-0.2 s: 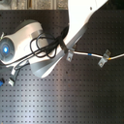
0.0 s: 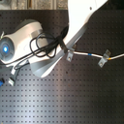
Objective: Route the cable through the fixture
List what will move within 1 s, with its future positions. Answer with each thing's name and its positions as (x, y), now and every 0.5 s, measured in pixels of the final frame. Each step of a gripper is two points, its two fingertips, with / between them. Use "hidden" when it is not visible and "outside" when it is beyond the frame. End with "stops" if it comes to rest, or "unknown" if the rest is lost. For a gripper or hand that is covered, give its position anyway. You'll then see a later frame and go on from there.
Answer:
robot's right gripper: (32, 55)/(33, 55) (31, 55)/(32, 55) (30, 52)/(31, 52)

